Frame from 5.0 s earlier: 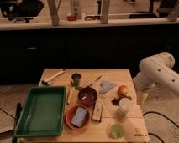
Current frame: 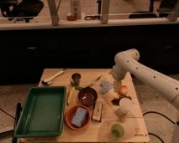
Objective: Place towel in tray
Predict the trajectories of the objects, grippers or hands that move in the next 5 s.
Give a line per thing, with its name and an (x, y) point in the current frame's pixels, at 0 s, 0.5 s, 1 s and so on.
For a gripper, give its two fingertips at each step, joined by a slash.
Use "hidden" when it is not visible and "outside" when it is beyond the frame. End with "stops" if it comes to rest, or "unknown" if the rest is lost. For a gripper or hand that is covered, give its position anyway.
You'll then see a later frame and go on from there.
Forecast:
robot's right gripper: (116, 90)/(110, 74) (114, 92)/(108, 77) (112, 93)/(107, 78) (112, 93)/(107, 79) (113, 93)/(107, 79) (113, 94)/(108, 80) (114, 94)/(109, 80) (115, 94)/(110, 80) (111, 94)/(105, 81) (109, 91)/(106, 85) (108, 88)/(107, 87)

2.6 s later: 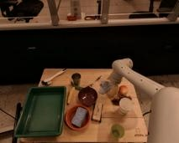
blue-gray towel: (106, 87) (106, 87) (106, 87) (106, 87) (106, 87) (106, 88) (102, 89) (98, 90) (94, 91) (90, 92) (86, 93)
robot's right gripper: (113, 93)/(108, 80) (114, 94)/(109, 80) (115, 94)/(109, 80) (111, 94)/(105, 82) (108, 90)/(106, 85) (108, 87)/(107, 86) (109, 82)/(108, 81) (105, 79)/(105, 78) (105, 79)/(104, 78) (102, 80)/(101, 80) (96, 82)/(95, 82)

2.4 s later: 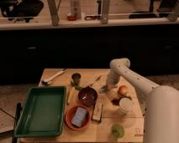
blue-gray towel: (106, 88) (102, 89) (99, 90) (95, 91) (91, 92) (87, 93) (83, 94) (79, 95) (76, 96) (72, 96) (68, 97)
robot's right gripper: (108, 88)/(107, 87) (109, 83)/(108, 82) (107, 79)/(106, 79) (106, 79)/(105, 78) (102, 80)/(102, 79) (97, 82)/(96, 81) (92, 85)/(91, 84) (85, 88)/(84, 87) (79, 90)/(78, 89) (75, 93)/(74, 92) (70, 95)/(69, 94)

